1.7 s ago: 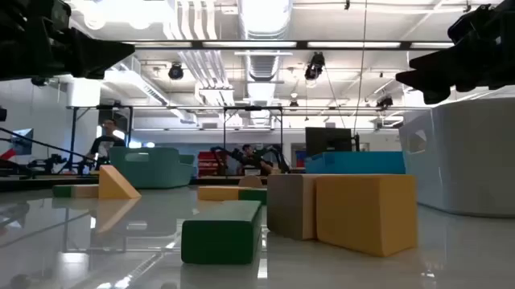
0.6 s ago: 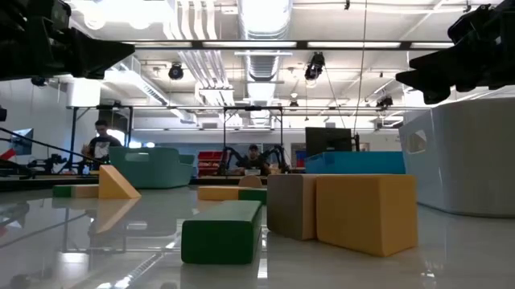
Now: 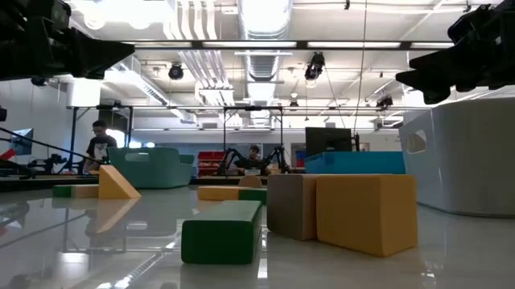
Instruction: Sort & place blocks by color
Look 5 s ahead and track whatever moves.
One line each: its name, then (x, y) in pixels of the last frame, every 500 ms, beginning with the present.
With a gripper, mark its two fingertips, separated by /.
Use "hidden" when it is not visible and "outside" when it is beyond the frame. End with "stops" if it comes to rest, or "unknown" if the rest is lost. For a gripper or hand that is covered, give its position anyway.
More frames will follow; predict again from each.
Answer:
robot's left gripper: (133, 55)/(133, 55) (133, 55)/(133, 55) (133, 55)/(133, 55) (133, 55)/(133, 55) (129, 33)/(129, 32) (128, 15)/(128, 14) (140, 14)/(140, 14) (144, 1)/(144, 1) outside outside (144, 10)/(144, 10)
robot's right gripper: (409, 81)/(397, 91) (409, 81)/(397, 91) (409, 81)/(397, 91) (409, 81)/(397, 91) (405, 55)/(394, 72) (405, 47)/(394, 65) (394, 56)/(390, 71) (392, 62)/(397, 77) (371, 35)/(374, 54) (320, 40)/(330, 55) (277, 63)/(293, 74)

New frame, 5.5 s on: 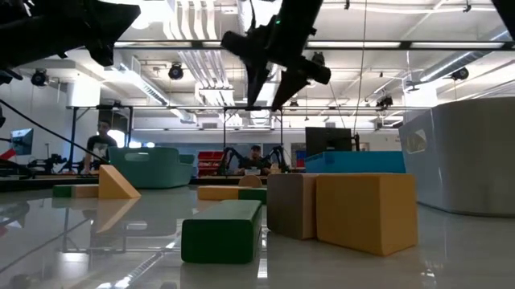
rounded natural wood block: (250, 184) (253, 184) (256, 183) (258, 183) (291, 169) (325, 155) (344, 146) hidden hidden hidden hidden
robot's left gripper: (144, 13)/(144, 13) (143, 10)/(143, 10) (138, 4)/(138, 4) (138, 4)/(138, 4) (138, 5)/(138, 5) (138, 5)/(138, 5) (138, 5)/(138, 5) (139, 7)/(139, 7) (140, 11)/(140, 11) (149, 16)/(149, 16) outside
robot's right gripper: (255, 111)/(276, 115) (243, 158)/(268, 156) (241, 191)/(267, 186) (248, 191)/(262, 189) (267, 126)/(278, 124) (329, 124)/(337, 121) (340, 166)/(349, 165) (345, 173)/(361, 171) (340, 143)/(354, 141) (334, 94)/(341, 100) (338, 57)/(335, 67)

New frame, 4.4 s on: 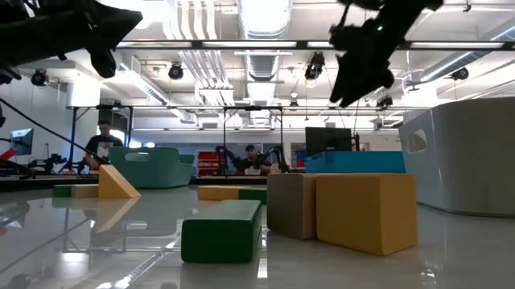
yellow triangular block: (117, 184) (117, 184) (117, 184) (117, 184) (117, 184) (117, 184) (117, 184) (117, 184) (123, 171) (156, 117) (175, 115)
robot's left gripper: (147, 19)/(147, 19) outside (188, 51)/(188, 51) (119, 126)/(119, 126) (120, 151)/(113, 150) (138, 169)/(127, 171) (126, 185)/(113, 188) (124, 186)/(114, 189) (126, 178)/(118, 179) (170, 109)/(164, 107) (175, 116)/(173, 116)
robot's right gripper: (333, 100)/(341, 104) (337, 64)/(335, 74) (343, 46)/(338, 56) (347, 58)/(342, 67) (349, 63)/(343, 71) (350, 66)/(345, 74) stops

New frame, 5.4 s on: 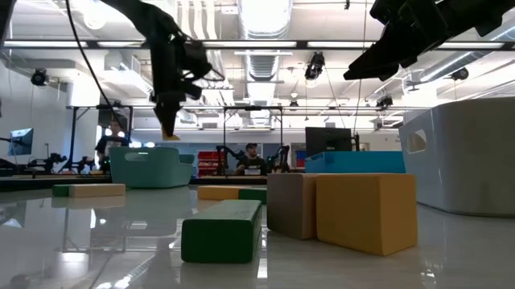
flat natural wood block: (98, 190) (98, 190) (98, 190) (98, 190) (98, 190) (98, 190) (98, 190) (98, 190) (111, 191) (118, 191) (117, 191)
robot's left gripper: (165, 132)/(167, 133) (158, 161)/(159, 163) (156, 166)/(158, 168) (156, 165)/(158, 168) (162, 130)/(165, 131) (189, 75)/(195, 70) (171, 76)/(175, 65) (99, 155)/(103, 162) (102, 178)/(106, 185) (117, 163)/(123, 166) (121, 170)/(128, 173)

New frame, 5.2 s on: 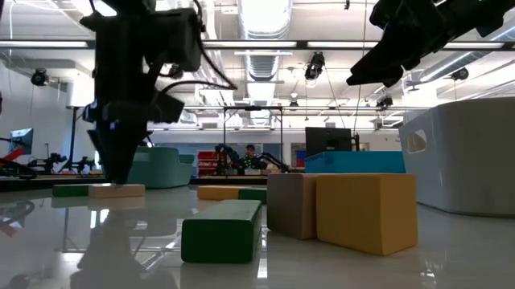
flat natural wood block: (117, 191) (117, 191) (189, 142) (246, 80) (286, 29) (287, 20) (287, 19) (286, 22) (292, 43) (326, 90) hidden
robot's left gripper: (112, 181)/(120, 185) (110, 195)/(117, 199) (181, 152)/(185, 151) (276, 52)/(280, 46) (284, 37)/(287, 30) (285, 28)/(289, 21) (285, 28)/(289, 21) (284, 32)/(288, 26) (275, 42)/(282, 32) (259, 45)/(264, 35) (258, 46)/(263, 37)
robot's right gripper: (352, 71)/(348, 81) (352, 71)/(349, 81) (340, 61)/(337, 71) (318, 37)/(314, 50) (301, 18)/(296, 34) (293, 3)/(290, 20) (285, 7)/(283, 24) (281, 7)/(279, 17) (283, 16)/(282, 25) (314, 90)/(317, 91) (339, 148)/(341, 148)

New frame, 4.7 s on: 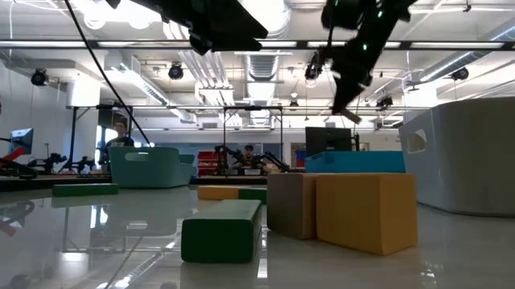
green rectangular block: (274, 197) (274, 197) (274, 197) (274, 197) (274, 197) (274, 197) (274, 197) (274, 197) (274, 197) (288, 169) (312, 122)
robot's left gripper: (259, 45)/(264, 35) (256, 50)/(261, 42) (251, 59)/(255, 52) (237, 86)/(241, 81) (230, 99)/(233, 92) (233, 94)/(237, 84) (223, 46)/(223, 27) (217, 29)/(216, 8) stops
robot's right gripper: (336, 115)/(338, 114) (342, 166)/(344, 165) (337, 170)/(343, 168) (329, 126)/(336, 127) (323, 68)/(328, 80) (293, 32)/(296, 53) (262, 74)/(272, 95) (263, 168)/(278, 166) (263, 196)/(278, 190) (266, 208)/(275, 203) (266, 174)/(272, 172)

